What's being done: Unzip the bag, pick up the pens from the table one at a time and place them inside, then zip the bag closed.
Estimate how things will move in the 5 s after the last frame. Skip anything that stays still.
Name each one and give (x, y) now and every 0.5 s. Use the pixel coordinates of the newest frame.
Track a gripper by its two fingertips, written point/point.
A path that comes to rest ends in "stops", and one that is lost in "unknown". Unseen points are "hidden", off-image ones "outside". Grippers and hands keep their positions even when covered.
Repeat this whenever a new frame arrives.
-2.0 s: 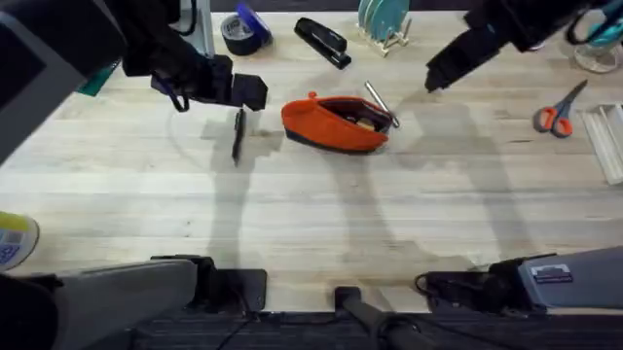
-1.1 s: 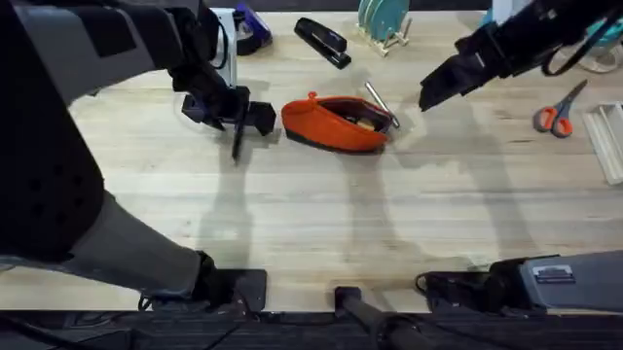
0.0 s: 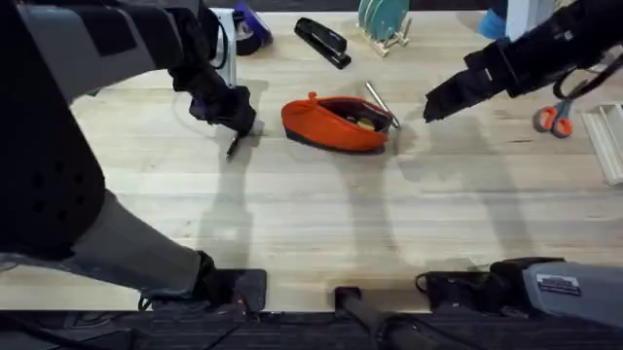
black pen: (240, 130) (239, 115) (235, 83) (267, 60) (324, 47) (349, 72) (355, 87) (357, 96) (357, 105) (354, 114) (352, 117)
robot's left gripper: (243, 128)/(243, 128) (242, 122)/(242, 122) (230, 66)/(230, 66) (265, 35)/(265, 35) (330, 45)/(330, 45) (360, 69)/(360, 69) (364, 94)/(364, 94) (367, 94)/(367, 94) (364, 105)/(364, 105) (360, 114)/(360, 114) (357, 100)/(364, 130)

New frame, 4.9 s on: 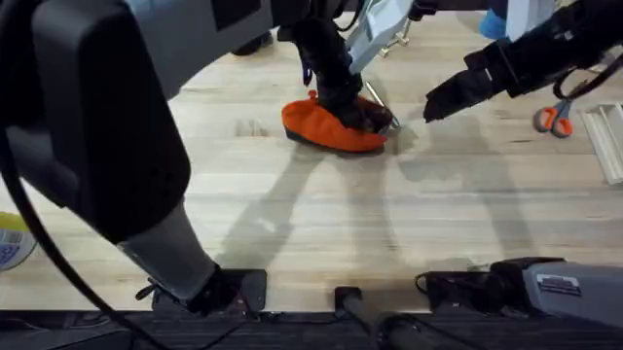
robot's left gripper: (358, 108)/(361, 121) (357, 98)/(365, 134) (354, 69)/(366, 108) (336, 61)/(355, 99) (305, 42)/(331, 82) (264, 72)/(295, 107) (268, 93)/(294, 125) (265, 87)/(284, 124) stops
robot's right gripper: (428, 114)/(467, 101) (428, 114)/(467, 101) (428, 114)/(467, 101) (428, 114)/(467, 101) (428, 114)/(467, 101) (428, 114)/(467, 101) (428, 114)/(467, 101) (429, 94)/(473, 83) (425, 52)/(475, 31) (384, 67)/(423, 52) (371, 90)/(405, 78)

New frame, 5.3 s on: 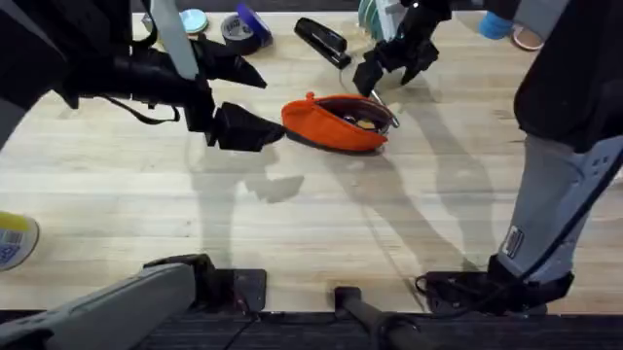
silver pen: (383, 104) (380, 103) (378, 101) (384, 80) (418, 51) (442, 52) (412, 84) (383, 101) (384, 92) (361, 103) (350, 113)
robot's right gripper: (367, 93)/(400, 82) (370, 95)/(382, 91) (376, 95)/(376, 95) (377, 67)/(377, 67) (414, 21)/(414, 21) (450, 34)/(450, 34) (396, 78)/(396, 78) (371, 95)/(371, 95) (373, 86)/(373, 86) (348, 97)/(348, 97) (341, 112)/(341, 112)

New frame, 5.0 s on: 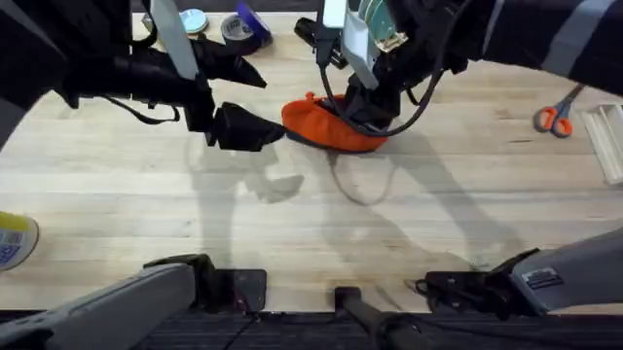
robot's left gripper: (266, 85)/(285, 123) (266, 85)/(285, 123) (266, 85)/(285, 123) (266, 85)/(285, 123) (265, 84)/(284, 123) (249, 76)/(269, 114) (229, 72)/(250, 113) (226, 81)/(241, 111) stops
robot's right gripper: (341, 112)/(341, 112) (336, 126)/(339, 87) (334, 127)/(341, 85) (323, 76)/(352, 40) (355, 60)/(400, 32) (366, 60)/(414, 32) (347, 58)/(396, 30) (311, 35)/(364, 11) (280, 56)/(326, 35) (274, 75)/(319, 59) (277, 81)/(323, 69)

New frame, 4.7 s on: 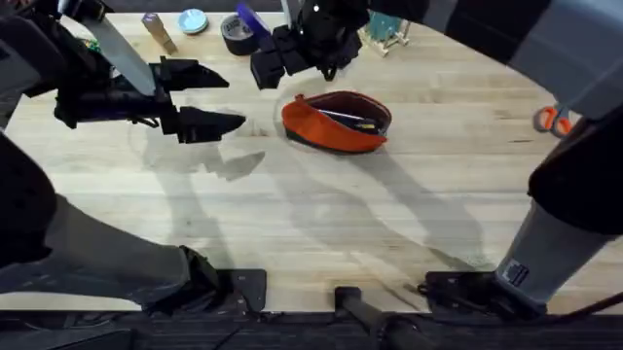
robot's right gripper: (276, 81)/(321, 67) (278, 90)/(322, 77) (277, 96)/(320, 82) (280, 104)/(319, 91) (280, 100)/(316, 88) (286, 99)/(312, 90) (296, 95)/(302, 94) (300, 93)/(300, 93) (302, 72)/(302, 72) (312, 78)/(312, 78) (326, 73)/(326, 73)

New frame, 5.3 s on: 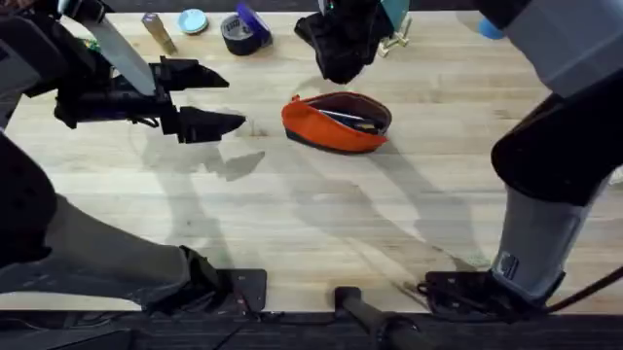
robot's right gripper: (343, 77)/(343, 77) (361, 85)/(361, 85) (371, 94)/(371, 94) (344, 103)/(398, 88) (335, 89)/(389, 69) (298, 67)/(351, 47) (273, 75)/(320, 56) (272, 95)/(314, 78) (276, 104)/(315, 88) (276, 107)/(312, 94) (280, 105)/(309, 94)

